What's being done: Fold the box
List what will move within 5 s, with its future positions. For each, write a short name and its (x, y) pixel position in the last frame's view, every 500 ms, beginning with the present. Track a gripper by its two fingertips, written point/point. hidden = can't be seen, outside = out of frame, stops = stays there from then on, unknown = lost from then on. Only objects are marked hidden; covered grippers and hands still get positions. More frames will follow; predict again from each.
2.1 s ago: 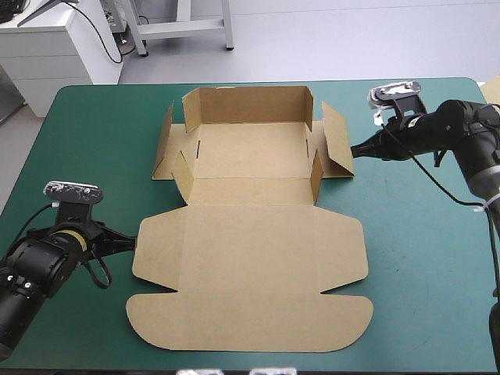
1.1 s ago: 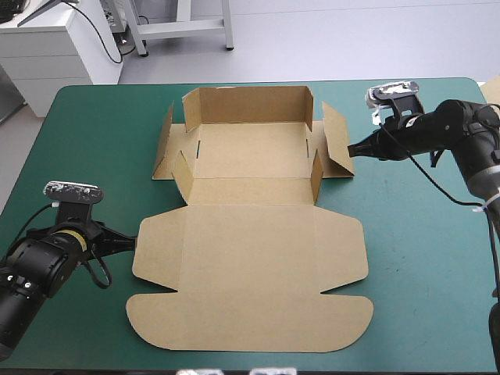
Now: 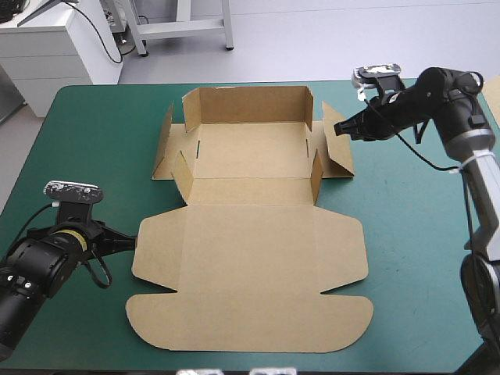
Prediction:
brown cardboard box: (251, 223) (251, 223) (251, 223) (251, 225) (258, 242) (267, 263) (238, 258) (238, 262) stops
right gripper: (353, 139)/(373, 140) (326, 148)/(350, 141) (315, 155)/(342, 149) (313, 167)/(330, 163) (297, 173)/(306, 170) (276, 178)/(279, 175) (238, 175)/(239, 172) (237, 182)/(238, 175) (245, 180)/(249, 164) (298, 143)/(312, 129) (401, 146)/(423, 143)

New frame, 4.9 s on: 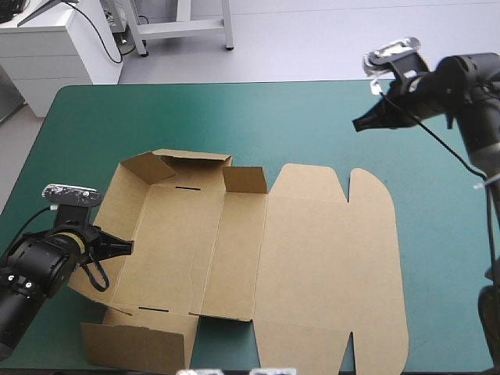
brown cardboard box: (240, 263) (240, 263) (240, 263) (240, 263) (240, 263) (240, 263) (241, 263) (237, 263) (243, 235) (269, 223) (290, 216)
left gripper: (110, 251)/(110, 251) (103, 231)/(103, 231) (104, 213)/(96, 213) (106, 227)/(77, 226) (103, 244)/(74, 243) (101, 262)/(72, 260) (104, 262)/(89, 261) (107, 254)/(104, 253) (140, 182)/(138, 179) (190, 145)/(189, 142) (260, 148)/(259, 145)
right gripper: (383, 128)/(405, 124) (441, 191)/(462, 191) (424, 199)/(443, 199) (404, 179)/(418, 180) (404, 178)/(418, 179) (404, 177)/(418, 178) (404, 178)/(418, 179) stops

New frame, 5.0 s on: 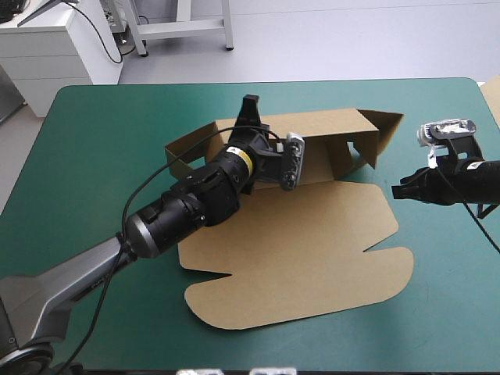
brown cardboard box: (290, 216) (299, 225) (307, 234) (316, 242) (320, 242) (324, 244) (324, 244) (324, 245) (325, 244) (324, 246) (318, 246)
left gripper: (260, 148)/(259, 145) (261, 154)/(261, 151) (262, 161)/(262, 158) (263, 167)/(263, 164) (272, 164)/(272, 161) (280, 162)/(280, 159) (281, 162)/(281, 159) (282, 162)/(282, 159) (283, 162)/(283, 159) (282, 161)/(282, 158) (278, 156)/(277, 153)
right gripper: (402, 181)/(416, 182) (401, 179)/(415, 179) (401, 176)/(415, 177) (401, 173)/(415, 174) (402, 171)/(415, 171) (404, 165)/(411, 166) (405, 148)/(410, 148) (405, 129)/(409, 130) (404, 119)/(407, 119) (400, 131)/(403, 133) (399, 140)/(402, 141)

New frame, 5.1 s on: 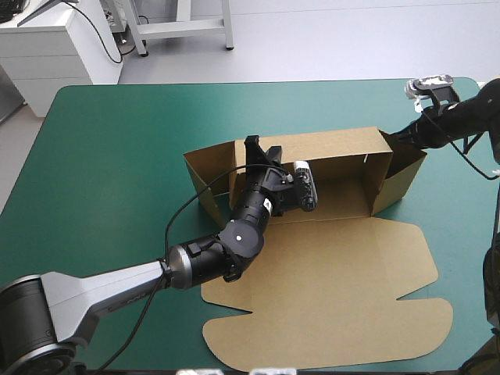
brown cardboard box: (317, 246) (318, 238) (314, 228) (305, 220) (307, 233) (311, 252) (313, 256) stops
left gripper: (277, 155)/(276, 152) (274, 149)/(273, 146) (273, 146)/(272, 143) (266, 138)/(265, 135) (267, 151)/(266, 148) (269, 168)/(268, 165) (271, 170)/(270, 167) stops
right gripper: (398, 141)/(402, 142) (398, 139)/(401, 141) (398, 139)/(401, 141) (397, 137)/(400, 139) (411, 125)/(415, 126) (427, 111)/(434, 111) (414, 123)/(427, 124) (396, 144)/(414, 145) (381, 172)/(395, 175) (377, 197)/(383, 186) (377, 202)/(382, 190)

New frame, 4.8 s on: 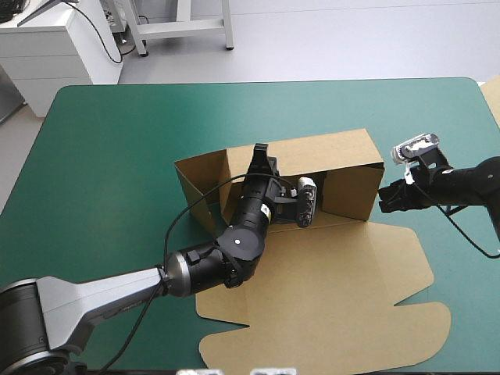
brown cardboard box: (311, 257) (311, 257) (315, 255) (316, 250) (313, 247) (308, 245) (303, 247) (299, 261) (295, 249) (294, 252) (293, 253)
left gripper: (273, 167)/(273, 164) (273, 167)/(273, 164) (274, 167)/(274, 164) (277, 166)/(276, 163) (267, 153)/(266, 150) (249, 133)/(246, 131) (207, 118)/(203, 117) (74, 128)/(72, 127) (57, 149)/(55, 148) (64, 155)/(62, 154) (69, 160)/(66, 159)
right gripper: (381, 206)/(383, 192) (366, 193)/(381, 186) (364, 181)/(382, 178) (358, 172)/(372, 168) (353, 169)/(363, 165) (353, 168)/(360, 166) (352, 170)/(358, 169) (352, 184)/(356, 183) (325, 162)/(330, 160) (329, 149)/(342, 147) (326, 148)/(345, 144)

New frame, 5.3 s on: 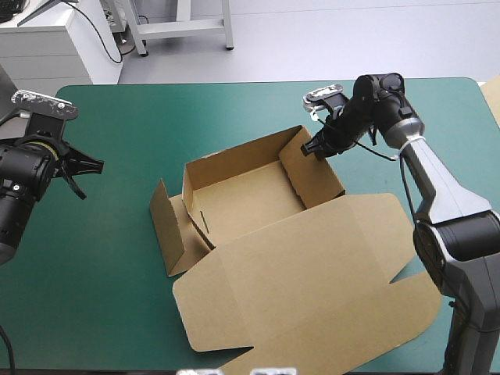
brown cardboard box: (293, 253) (292, 253) (304, 234) (320, 211) (324, 195) (303, 196) (277, 200) (271, 199) (251, 210) (262, 222) (261, 215)
left gripper: (70, 161)/(67, 160) (73, 162)/(70, 162) (87, 156)/(85, 155) (108, 146)/(107, 146) (146, 129)/(145, 131) (170, 123)/(170, 127) (174, 136)/(174, 140) (179, 146)/(179, 154) (171, 152)/(160, 165) (180, 169)/(168, 177) (185, 157)/(176, 161)
right gripper: (319, 159)/(338, 152) (312, 171)/(322, 165) (337, 151)/(345, 148) (371, 125)/(376, 124) (389, 104)/(396, 104) (366, 105)/(372, 104) (327, 112)/(332, 110) (320, 112)/(325, 110) (300, 123)/(306, 121) (305, 135)/(310, 133) (316, 135)/(322, 134)

